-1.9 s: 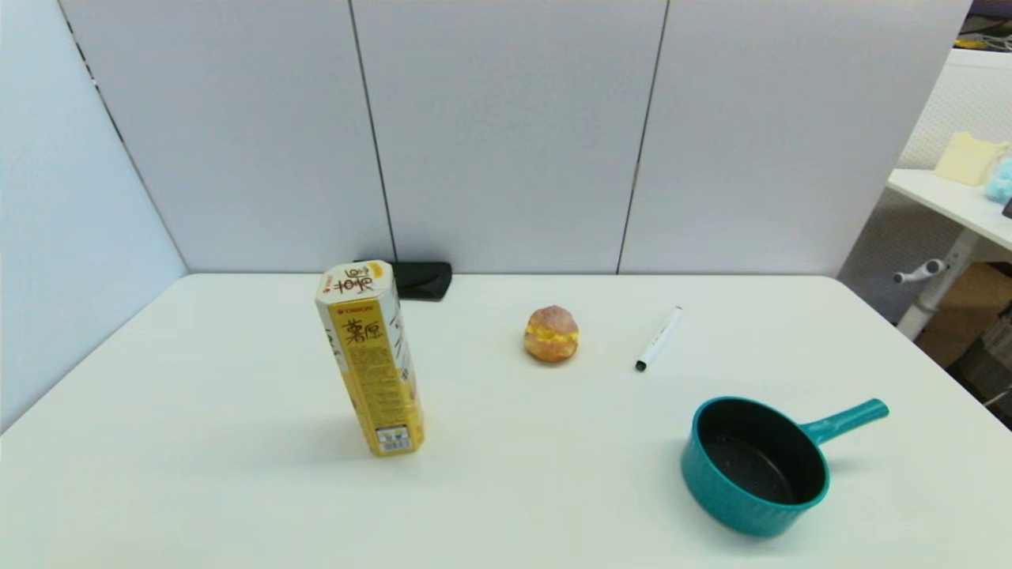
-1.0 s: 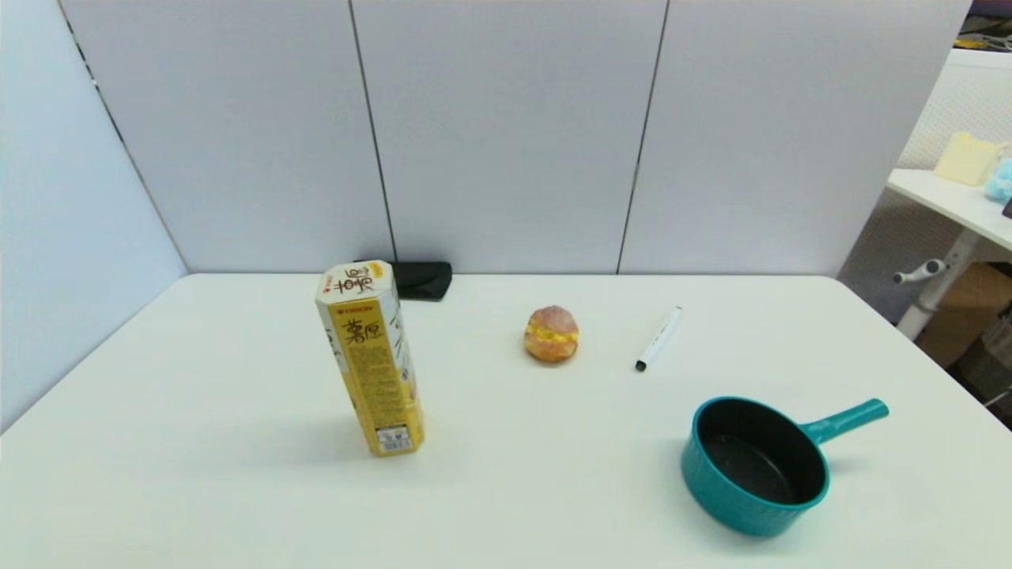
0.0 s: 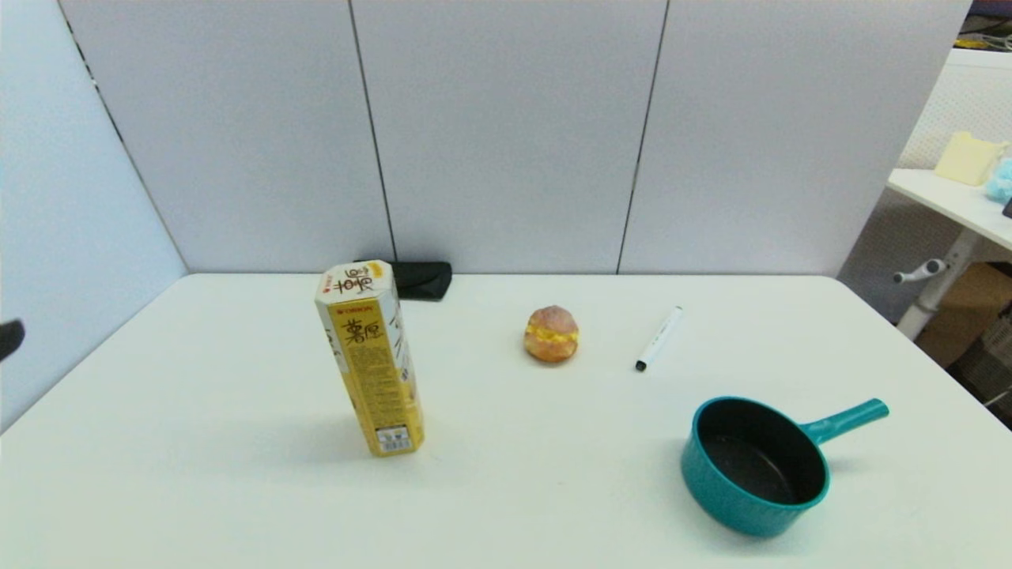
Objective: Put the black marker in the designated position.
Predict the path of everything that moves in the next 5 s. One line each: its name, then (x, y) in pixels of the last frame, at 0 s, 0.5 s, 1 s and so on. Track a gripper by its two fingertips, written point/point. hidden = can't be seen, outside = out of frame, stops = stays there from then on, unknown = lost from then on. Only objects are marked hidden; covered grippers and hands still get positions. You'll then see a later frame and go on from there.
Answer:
robot's left gripper: outside/(28, 308) (178, 118)/(265, 187) (348, 110)/(426, 179) (508, 142)/(589, 216) (611, 208)/(695, 286) (685, 224)/(776, 304) (704, 260)/(792, 331) (692, 257)/(776, 311) (658, 268)/(730, 314) (651, 282)/(720, 324) (647, 302)/(714, 343)

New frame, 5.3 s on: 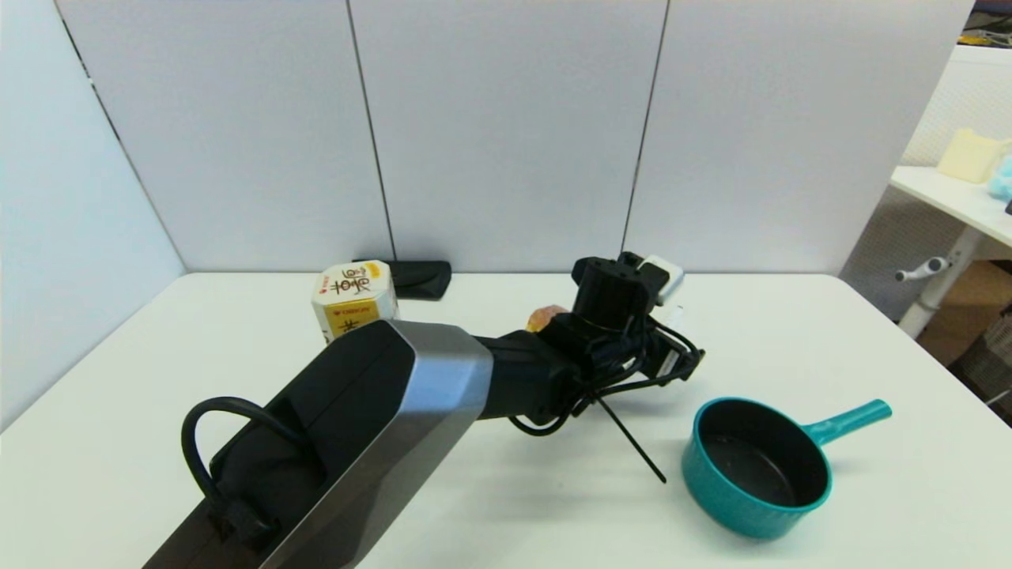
white marker with black tip: (659, 338) (659, 338) (659, 338) (659, 338) (659, 338) (659, 338) (659, 338) (659, 338) (660, 336) (661, 329) (659, 315)
robot's left gripper: (644, 306)/(709, 348) (642, 310)/(705, 350) (639, 312)/(702, 352) (635, 304)/(700, 341) (628, 303)/(691, 339) (624, 316)/(686, 353) (624, 319)/(684, 357) (621, 326)/(681, 364) (629, 331)/(670, 357) (646, 341)/(653, 345) (646, 327)/(653, 331)

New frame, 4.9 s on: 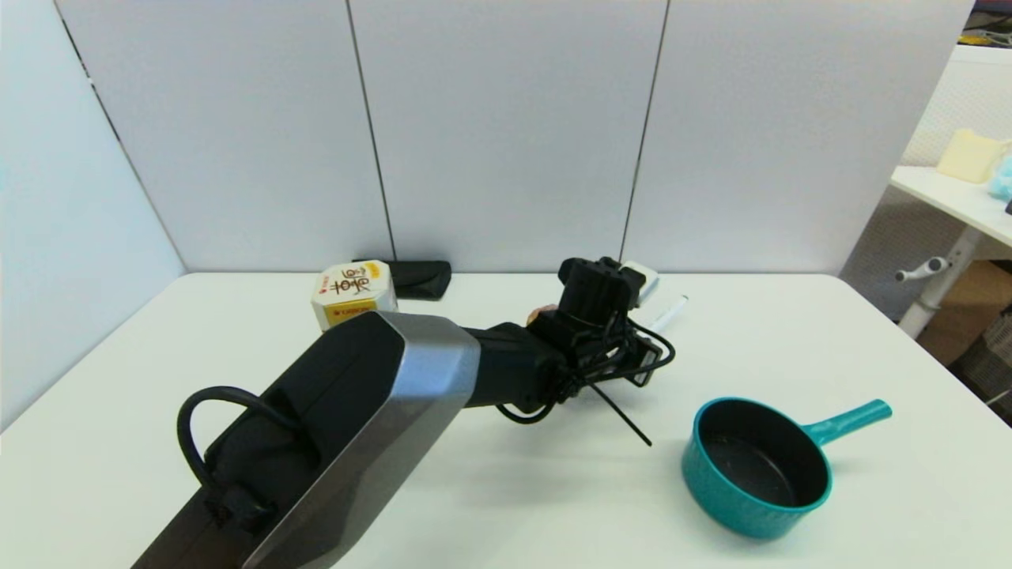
white marker with black tip: (659, 324) (654, 258) (620, 173) (468, 127) (280, 178) (200, 270) (252, 351) (284, 385) (293, 398) (291, 403) (290, 407)
robot's left gripper: (647, 331)/(653, 335) (642, 268)/(650, 272) (611, 178)/(621, 181) (446, 123)/(456, 125) (186, 183)/(198, 184) (179, 308)/(189, 307) (238, 380)/(247, 379) (267, 409)/(275, 410) (276, 419)/(285, 419) (259, 411)/(306, 413) (191, 346)/(265, 341)

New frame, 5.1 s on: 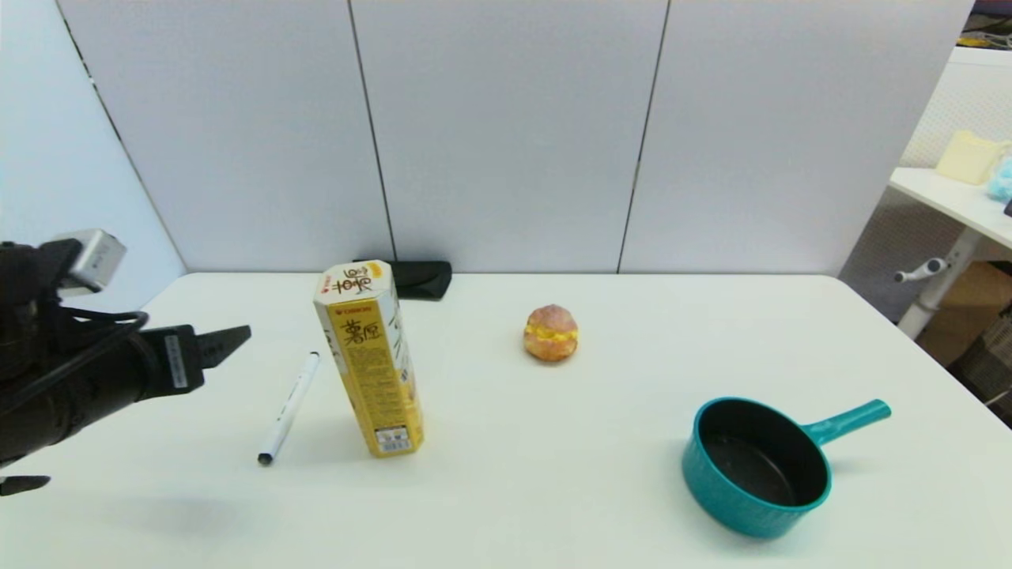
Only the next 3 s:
robot's left gripper: (171, 336)/(250, 328) outside/(106, 260) outside outside/(25, 528) outside outside outside

